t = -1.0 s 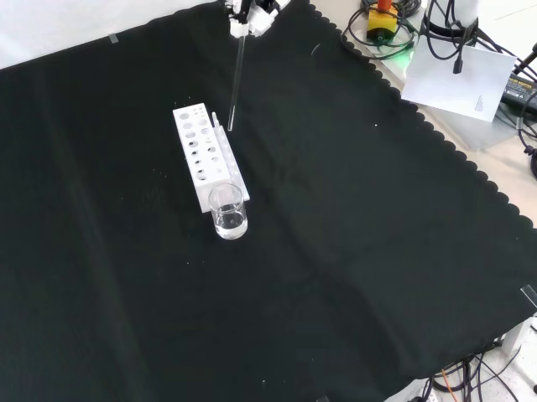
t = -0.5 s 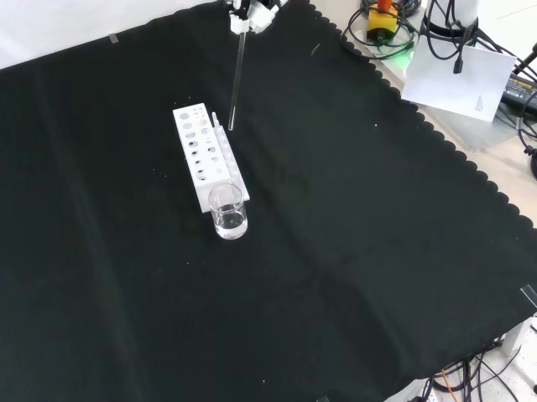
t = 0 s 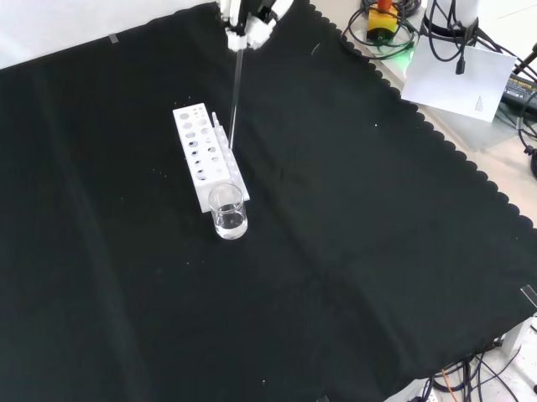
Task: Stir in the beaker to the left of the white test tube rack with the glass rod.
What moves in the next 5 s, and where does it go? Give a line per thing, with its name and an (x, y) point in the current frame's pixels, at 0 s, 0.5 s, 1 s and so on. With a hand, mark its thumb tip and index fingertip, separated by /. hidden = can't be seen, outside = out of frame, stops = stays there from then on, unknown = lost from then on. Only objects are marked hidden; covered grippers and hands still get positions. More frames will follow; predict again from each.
glass stirring rod: (237, 93) (229, 119) (223, 138) (221, 156) (225, 172) (227, 181) (222, 180) (219, 179) (220, 182) (220, 184) (223, 185)
white five-fingered robot hand: (248, 42)/(238, 45) (241, 69)/(230, 73) (232, 89)/(222, 95) (228, 110)/(217, 116) (229, 129)/(218, 136) (229, 140)/(218, 146) (224, 138)/(212, 145) (221, 137)/(209, 144) (221, 140)/(210, 147) (221, 143)/(210, 150) (225, 144)/(214, 150)

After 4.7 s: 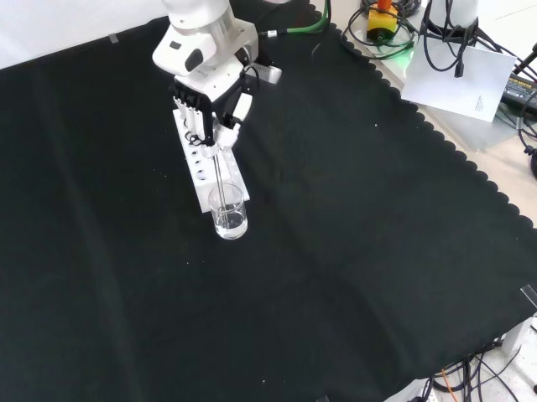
glass stirring rod: (221, 185) (225, 184) (230, 183) (230, 183) (221, 182) (228, 175) (234, 180) (229, 179) (223, 178) (228, 178) (228, 183)
white five-fingered robot hand: (222, 144)/(211, 151) (227, 144)/(216, 150) (233, 143)/(222, 150) (234, 143)/(223, 149) (223, 141)/(212, 148) (233, 133)/(222, 140) (239, 139)/(229, 146) (233, 138)/(222, 145) (227, 137)/(216, 144) (233, 136)/(223, 142) (233, 142)/(222, 148)

